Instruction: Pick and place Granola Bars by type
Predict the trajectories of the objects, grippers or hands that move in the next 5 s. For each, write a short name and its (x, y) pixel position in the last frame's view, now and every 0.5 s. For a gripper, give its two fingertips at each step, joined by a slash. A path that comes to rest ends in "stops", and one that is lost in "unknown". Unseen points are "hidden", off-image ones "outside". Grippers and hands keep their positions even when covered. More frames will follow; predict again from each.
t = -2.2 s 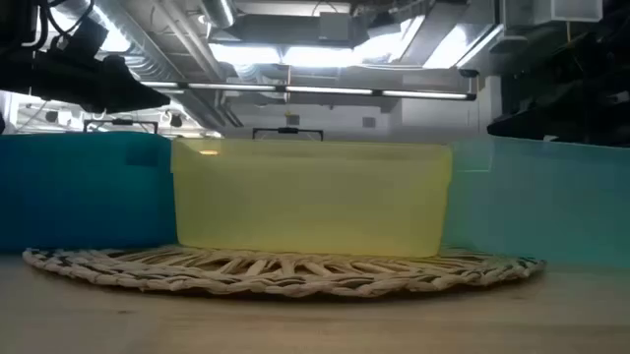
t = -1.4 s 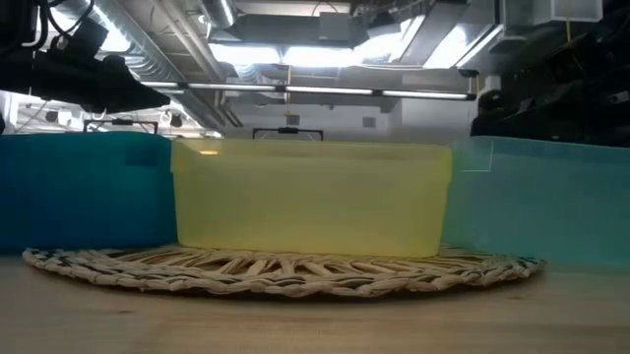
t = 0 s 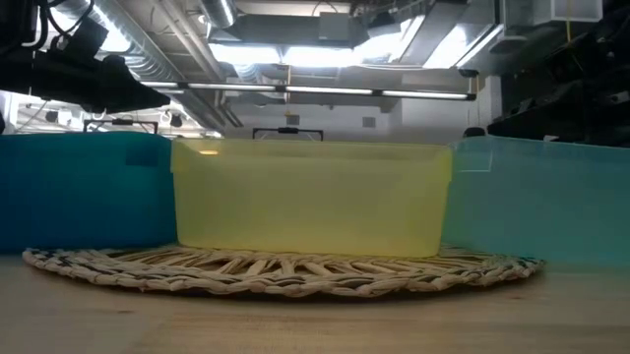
robot's right gripper: (502, 136)/(488, 140) (502, 136)/(488, 140) (502, 136)/(488, 140) (502, 136)/(488, 140) (502, 136)/(488, 140) (502, 136)/(488, 140) (502, 136)/(488, 140) (502, 136)/(488, 140) (502, 136)/(488, 140) (502, 136)/(488, 140) (490, 120)/(481, 128)

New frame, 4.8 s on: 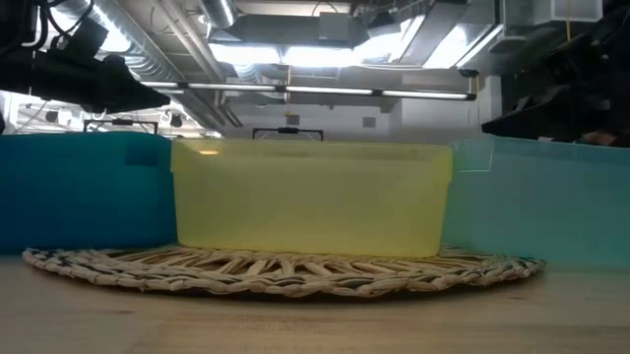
robot's right gripper: (493, 136)/(483, 138) (488, 70)/(479, 85) (483, 36)/(478, 52) (441, 65)/(445, 73) (418, 146)/(425, 153) (427, 209)/(421, 206) (422, 228)/(415, 224) (417, 234)/(411, 230) (416, 230)/(415, 229) (416, 190)/(415, 190) (415, 131)/(415, 131)

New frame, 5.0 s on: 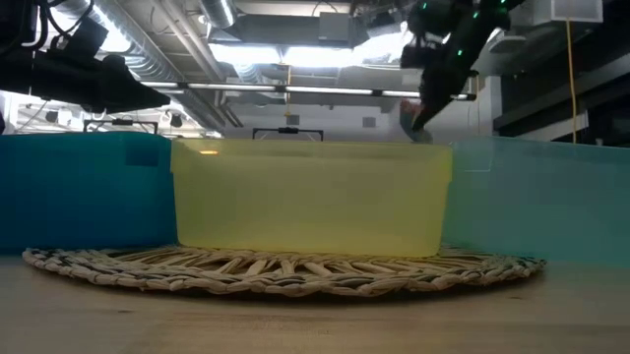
blue and red granola bar: (413, 122) (431, 68) (457, 43) (487, 42) (510, 96) hidden hidden hidden hidden hidden hidden
robot's right gripper: (415, 131)/(415, 131) (424, 81)/(422, 83) (463, 60)/(460, 64) (492, 50)/(489, 56) (510, 134)/(507, 137) (518, 214)/(514, 215) (518, 248)/(513, 247) (510, 242)/(500, 241) (467, 186)/(457, 189) (421, 116)/(412, 124) (412, 77)/(403, 87)

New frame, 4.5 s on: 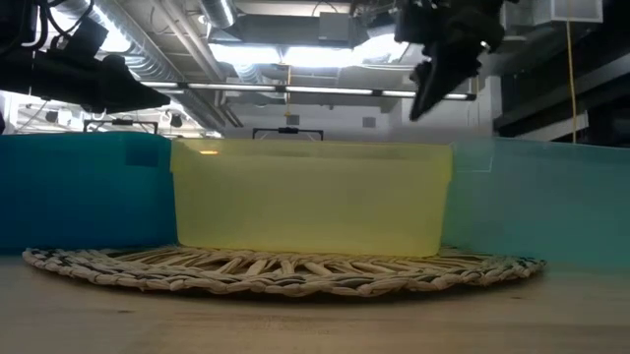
robot's right gripper: (421, 116)/(412, 124) (412, 77)/(403, 87) (411, 86)/(406, 92) (406, 140)/(394, 140) (391, 181)/(376, 180) (393, 210)/(378, 209) (393, 227)/(378, 226) (390, 233)/(380, 232) (396, 232)/(392, 233) (409, 207)/(407, 210) (400, 151)/(400, 155)

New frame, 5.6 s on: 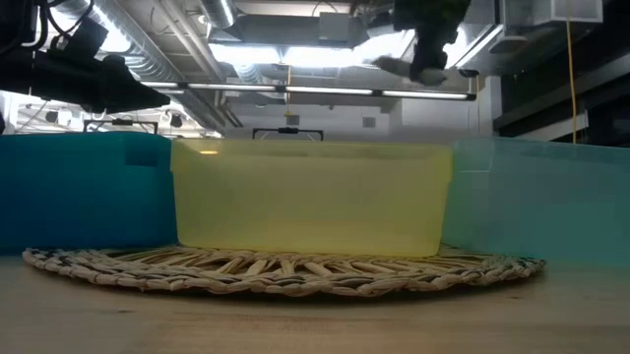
robot's right gripper: (415, 77)/(416, 82) (423, 43)/(424, 52) outside/(448, 10) outside (548, 123)/(533, 131) (554, 209)/(542, 212) (529, 242)/(521, 242) (528, 254)/(521, 254) (535, 255)/(525, 256) (511, 210)/(500, 218) (440, 118)/(436, 129)

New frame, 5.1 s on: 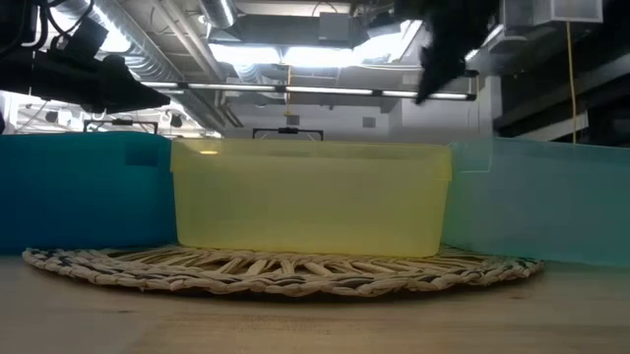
robot's right gripper: (417, 99)/(415, 110) (372, 55)/(377, 65) (382, 56)/(384, 65) (395, 83)/(394, 87) (391, 140)/(386, 140) (372, 176)/(367, 174) (365, 195)/(358, 194) (366, 222)/(358, 221) (364, 227)/(358, 225) (363, 226)/(361, 226) (367, 201)/(366, 201)

